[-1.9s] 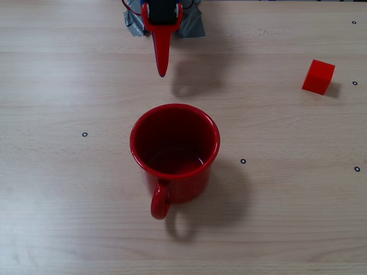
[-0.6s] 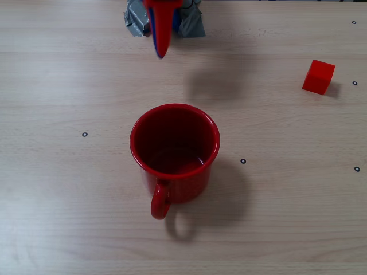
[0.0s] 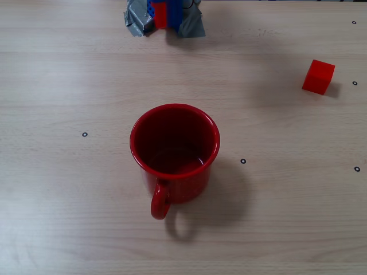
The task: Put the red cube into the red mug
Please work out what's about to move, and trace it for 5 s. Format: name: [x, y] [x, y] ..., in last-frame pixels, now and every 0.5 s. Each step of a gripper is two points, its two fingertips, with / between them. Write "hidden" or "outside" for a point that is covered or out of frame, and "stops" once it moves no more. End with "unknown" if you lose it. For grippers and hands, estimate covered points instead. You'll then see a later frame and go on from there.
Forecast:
red cube: [319, 77] [319, 77] [319, 77] [319, 77] [319, 77] [319, 77] [319, 77] [319, 77] [319, 77] [323, 66] [328, 50]
red and blue gripper: outside outside outside [316, 14]/[322, 13] [320, 29]/[329, 29] [306, 46]/[364, 45] [301, 63]/[365, 66] [302, 72]/[366, 75] [305, 74]/[351, 79] [309, 63]/[347, 69] [313, 48]/[350, 56]

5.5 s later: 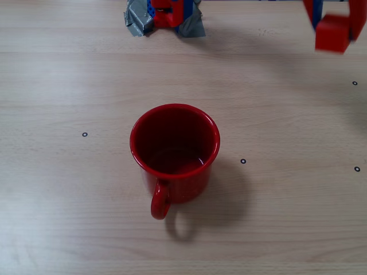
red cube: [333, 34] [286, 3] [208, 39] [175, 106] [174, 116] [178, 144] [182, 162] stops
red and blue gripper: [317, 31]/[352, 41] [307, 0]/[341, 5] outside [172, 101]/[185, 117] [173, 112]/[183, 123] [174, 117]/[184, 134] [175, 118]/[184, 138] [171, 109]/[173, 111] [157, 75]/[159, 75] outside [155, 73]/[155, 73]

